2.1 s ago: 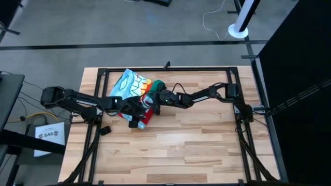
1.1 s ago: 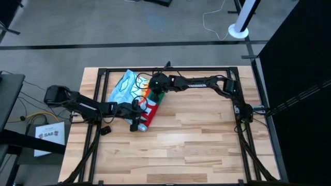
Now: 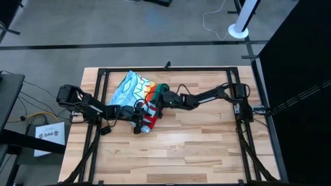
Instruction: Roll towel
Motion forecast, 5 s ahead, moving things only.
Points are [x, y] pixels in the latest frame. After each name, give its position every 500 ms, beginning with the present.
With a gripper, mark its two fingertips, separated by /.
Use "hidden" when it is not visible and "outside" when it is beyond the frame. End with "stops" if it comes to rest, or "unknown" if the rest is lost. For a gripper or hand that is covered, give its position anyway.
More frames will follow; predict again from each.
colorful printed towel: [139, 101] [139, 101] [142, 101] [149, 106] [159, 113] [163, 113] [163, 113] [163, 114] stops
left gripper: [151, 123]/[152, 115] [151, 123]/[152, 116] [144, 118]/[144, 109] [145, 116]/[145, 107] [160, 119]/[162, 109] [171, 118]/[174, 108] [171, 118]/[174, 110] [172, 118]/[174, 111] [172, 119]/[174, 112] [173, 119]/[175, 113] [177, 123]/[179, 111]
right gripper: [149, 104]/[151, 98] [143, 109]/[144, 104] [146, 109]/[146, 104] [153, 112]/[153, 108] [164, 117]/[165, 114] [169, 118]/[169, 115] [169, 119]/[170, 115] [169, 119]/[170, 116] [169, 119]/[170, 116] [169, 119]/[170, 116] [174, 118]/[174, 114]

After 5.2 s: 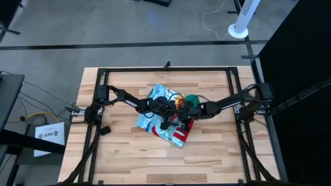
left gripper: [178, 124]/[180, 111] [181, 121]/[182, 110] [183, 120]/[183, 109] [183, 120]/[183, 109] [181, 119]/[182, 107] [180, 117]/[182, 105] [183, 116]/[185, 105] stops
right gripper: [175, 118]/[176, 114] [189, 120]/[190, 107] [192, 121]/[194, 105] [191, 120]/[194, 104] [184, 119]/[188, 102] [183, 119]/[187, 102] [185, 120]/[188, 103] [189, 122]/[193, 106] [193, 123]/[196, 107] [194, 120]/[196, 103] [194, 119]/[197, 101]

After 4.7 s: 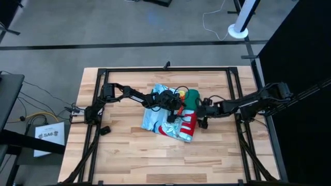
colorful printed towel: [171, 113] [170, 112] [170, 111] [169, 110] [168, 110] [168, 110] [168, 110] [167, 110] [165, 109] [163, 108] [161, 107]
left gripper: [184, 116]/[186, 105] [183, 116]/[186, 106] [183, 116]/[185, 105] [181, 116]/[185, 103] [179, 115]/[183, 101] [176, 113]/[180, 100] [173, 112]/[177, 99] [170, 111]/[175, 99] stops
right gripper: [194, 119]/[197, 101] [194, 119]/[197, 101] [194, 120]/[196, 102] [191, 121]/[195, 104] [190, 121]/[194, 104] [190, 121]/[194, 104] [190, 121]/[194, 104] [188, 120]/[193, 103] [185, 119]/[190, 103] [178, 118]/[183, 102] [171, 115]/[176, 100]

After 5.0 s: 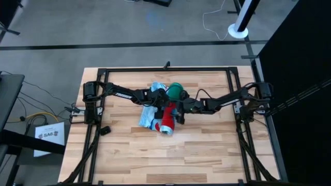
left gripper: [168, 111]/[173, 100] [163, 109]/[168, 98] [156, 109]/[161, 101] [156, 110]/[160, 103] [158, 112]/[161, 106] [159, 109]/[162, 103] [161, 104]/[163, 98] [163, 105]/[166, 99] [161, 105]/[164, 98] [161, 104]/[162, 96] [160, 103]/[161, 93]
right gripper: [171, 115]/[176, 100] [168, 113]/[173, 99] [168, 113]/[173, 99] [165, 111]/[170, 98] [163, 109]/[168, 96] [163, 109]/[167, 97] [163, 110]/[166, 98] [164, 111]/[167, 99] [164, 116]/[167, 101] [162, 118]/[163, 107] [161, 118]/[162, 108]

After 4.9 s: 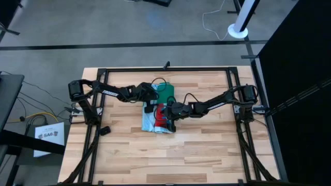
colorful printed towel: [158, 107] [159, 107] [160, 107] [161, 105] [161, 105] [161, 102] [161, 97] stops
left gripper: [159, 104]/[160, 93] [164, 102]/[166, 91] [168, 99]/[169, 88] [169, 96]/[170, 85] [169, 96]/[170, 85] [168, 93]/[169, 82] [167, 89]/[167, 78] stops
right gripper: [161, 118]/[162, 108] [162, 118]/[163, 108] [162, 117]/[163, 108] [162, 121]/[164, 110] [162, 130]/[164, 116] [161, 137]/[163, 122] [160, 133]/[162, 118] [160, 120]/[163, 107] [163, 128]/[164, 114] [163, 127]/[163, 113] [163, 121]/[164, 108]

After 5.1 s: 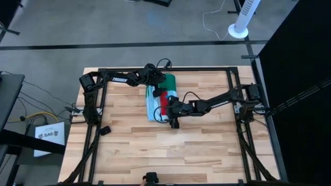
right gripper: [163, 120]/[164, 107] [165, 128]/[167, 115] [167, 127]/[169, 114] [170, 126]/[170, 114] [172, 125]/[172, 113] [173, 123]/[173, 111] [174, 121]/[175, 109] [173, 130]/[173, 118] [172, 128]/[174, 117] [173, 119]/[176, 112] [174, 120]/[177, 117]

